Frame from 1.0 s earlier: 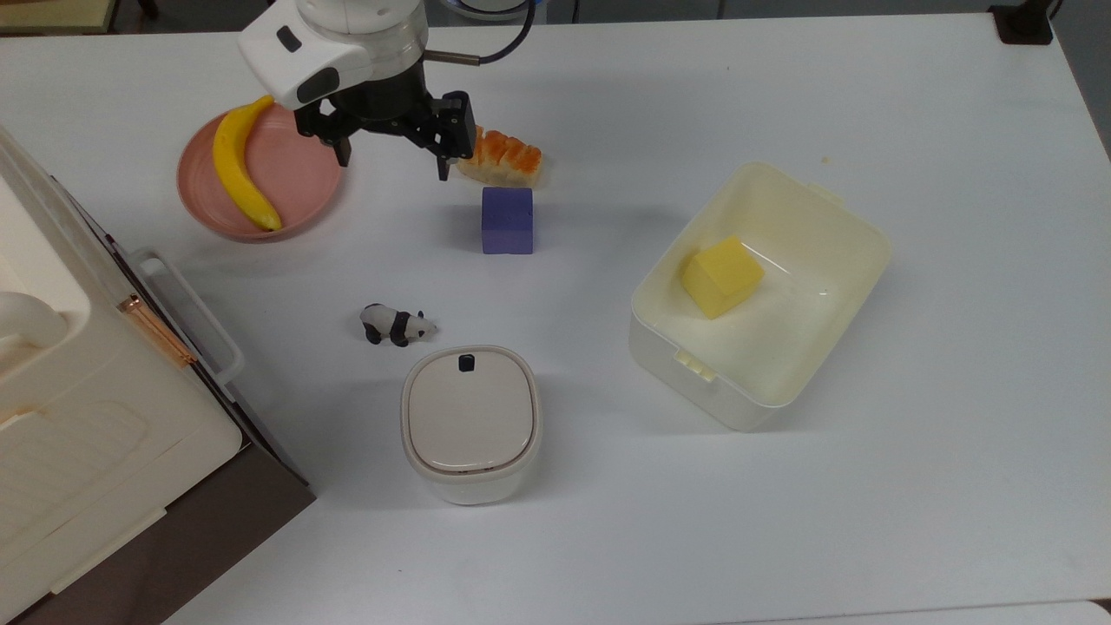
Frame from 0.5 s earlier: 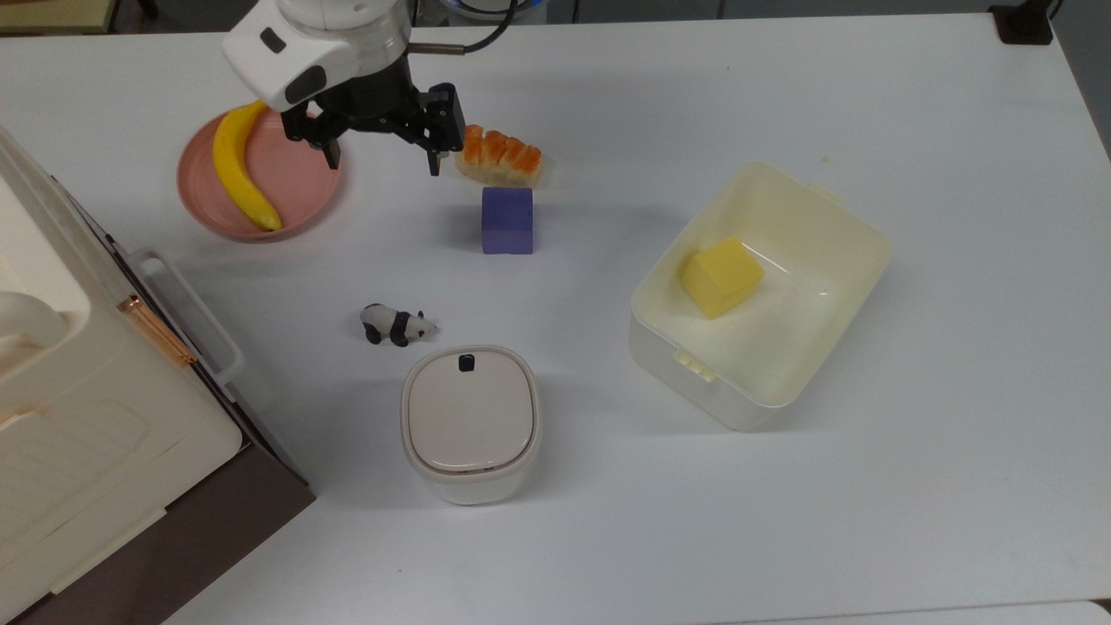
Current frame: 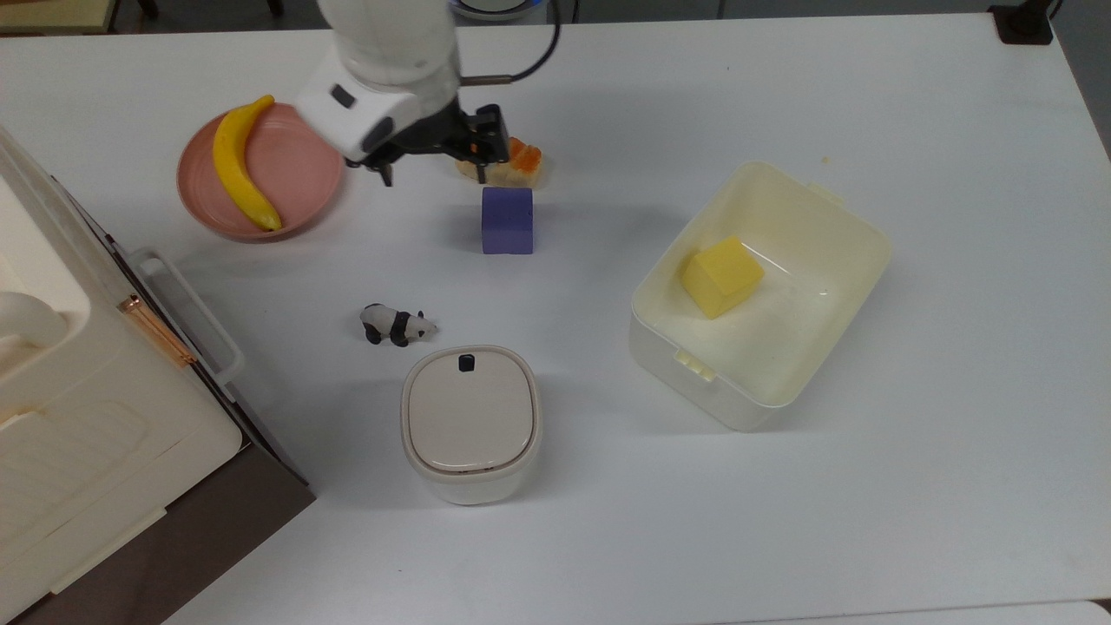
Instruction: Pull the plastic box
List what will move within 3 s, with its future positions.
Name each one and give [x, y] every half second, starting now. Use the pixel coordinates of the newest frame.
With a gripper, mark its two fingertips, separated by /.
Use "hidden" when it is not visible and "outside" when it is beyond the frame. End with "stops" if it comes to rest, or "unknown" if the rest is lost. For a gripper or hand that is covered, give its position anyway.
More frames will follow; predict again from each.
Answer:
translucent plastic box: [760, 295] [760, 295] [760, 295] [760, 295] [728, 278] [708, 266] [708, 266]
yellow cube: [722, 276] [722, 276] [722, 276] [722, 276] [695, 264] [675, 254] [675, 254]
gripper: [390, 179]/[476, 177] [481, 188]/[563, 164] [636, 246]/[693, 192] [715, 276]/[753, 221] [645, 270]/[682, 211] [604, 229]/[647, 170] [527, 176]/[615, 160]

